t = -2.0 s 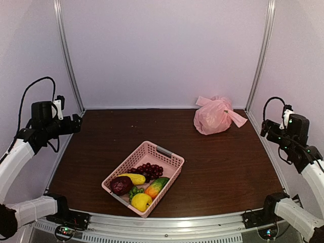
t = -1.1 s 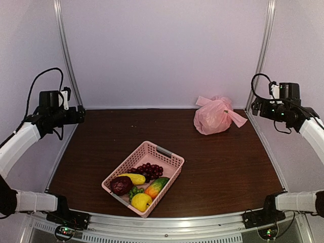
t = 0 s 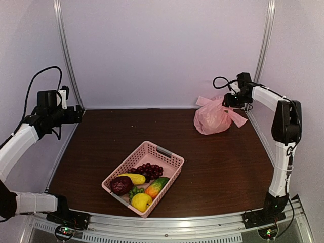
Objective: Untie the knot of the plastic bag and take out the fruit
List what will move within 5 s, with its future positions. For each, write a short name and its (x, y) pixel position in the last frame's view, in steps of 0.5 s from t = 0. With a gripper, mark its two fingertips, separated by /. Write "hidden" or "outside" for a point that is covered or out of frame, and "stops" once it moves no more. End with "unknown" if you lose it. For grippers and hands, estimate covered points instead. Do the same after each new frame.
pink plastic bag: (216, 115) (215, 115) (215, 114) (225, 110) (230, 120) (213, 124) (189, 134) (184, 139) stops
robot's left gripper: (65, 112)/(83, 111) (65, 112)/(83, 111) (67, 111)/(83, 111) (69, 112)/(84, 112) (82, 113)/(95, 114) (89, 117)/(101, 116) (90, 119)/(103, 118) (92, 120)/(105, 119) (110, 121)/(123, 121) (125, 123)/(138, 123) (122, 121)/(136, 121)
robot's right gripper: (223, 105)/(230, 105) (220, 107)/(225, 108) (221, 107)/(221, 107) (235, 90)/(235, 90) (241, 98)/(241, 98) (225, 103)/(225, 103) (202, 111)/(202, 111) (188, 109)/(206, 113) (204, 104)/(223, 106) (199, 128)/(214, 125) (201, 126)/(203, 126)

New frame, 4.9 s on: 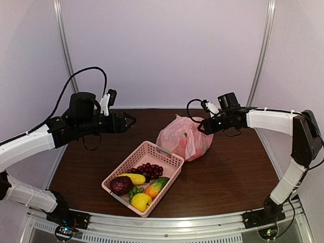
pink plastic bag: (185, 138) (186, 138) (189, 142) (190, 144) (191, 144) (191, 144) (193, 144) (199, 151) stops
robot's left gripper: (123, 121)/(136, 120) (124, 120)/(137, 119) (143, 122)/(156, 123) (174, 123)/(187, 125) (183, 132)/(195, 132) (183, 131)/(190, 131) (192, 127)/(193, 127) (197, 135)/(197, 135) (192, 139)/(192, 139) (191, 139)/(192, 139) (190, 137)/(191, 138)
robot's right gripper: (199, 128)/(206, 126) (204, 129)/(204, 129) (200, 139)/(202, 139) (208, 127)/(221, 127) (211, 126)/(225, 126) (212, 128)/(225, 126) (214, 127)/(228, 126) (214, 127)/(227, 126) (210, 141)/(219, 138) (205, 139)/(214, 136) (206, 136)/(206, 135)

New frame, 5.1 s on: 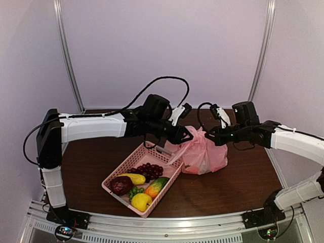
robot's left gripper: (189, 136)/(192, 138) (185, 131)/(194, 135) (188, 133)/(196, 135) (192, 135)/(192, 135) (192, 136)/(192, 136) (191, 134)/(191, 134) (185, 130)/(185, 130) (183, 134)/(183, 134) (184, 134)/(184, 134) (183, 134)/(186, 134) (177, 136)/(188, 138)
robot's right gripper: (206, 135)/(206, 135) (204, 136)/(204, 136) (204, 137)/(204, 137) (201, 137)/(207, 134) (198, 137)/(203, 135) (202, 137)/(202, 137) (209, 139)/(209, 139) (207, 141)/(213, 139) (200, 136)/(207, 133) (200, 138)/(202, 137) (200, 137)/(200, 137)

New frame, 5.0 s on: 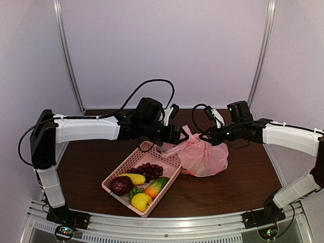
robot's left gripper: (177, 136)/(188, 138) (182, 136)/(186, 137) (184, 134)/(184, 134) (179, 135)/(179, 135) (171, 130)/(179, 132) (183, 124)/(193, 128) (184, 134)/(194, 139) (187, 137)/(192, 139) (189, 138)/(189, 138) (182, 132)/(182, 132) (181, 136)/(181, 136)
robot's right gripper: (200, 137)/(200, 137) (201, 138)/(201, 138) (205, 135)/(205, 135) (211, 136)/(211, 136) (211, 137)/(211, 137) (211, 137)/(211, 137) (210, 137)/(210, 137) (210, 137)/(210, 137) (210, 137)/(210, 137) (216, 136)/(216, 136) (214, 138)/(218, 138)

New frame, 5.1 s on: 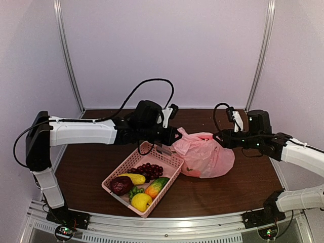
robot's right gripper: (213, 136)/(219, 135) (205, 131)/(214, 128) (202, 135)/(208, 132) (203, 134)/(203, 134) (214, 126)/(214, 126) (217, 137)/(217, 137) (213, 125)/(222, 123) (204, 127)/(213, 124) (198, 131)/(204, 128) (196, 133)/(200, 131) (205, 122)/(205, 122)

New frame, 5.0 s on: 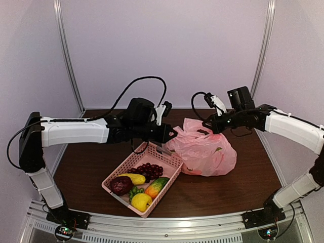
pink plastic bag: (202, 150) (202, 148) (202, 147) (202, 146) (202, 146) (202, 146) (201, 145) stops
robot's left gripper: (176, 134)/(176, 134) (173, 136)/(174, 136) (163, 132)/(169, 133) (178, 115)/(190, 122) (194, 123)/(201, 128) (187, 127)/(188, 127) (169, 124)/(169, 124) (153, 115)/(153, 115) (149, 116)/(149, 116) (152, 104)/(161, 105) (160, 105)/(170, 107)
robot's right gripper: (203, 124)/(203, 124) (214, 121)/(214, 121) (218, 121)/(218, 121) (218, 120)/(218, 120) (218, 121)/(218, 121) (220, 119)/(220, 119) (225, 119)/(225, 119) (231, 119)/(231, 119) (233, 123)/(233, 123) (229, 126)/(229, 126) (229, 127)/(229, 127)

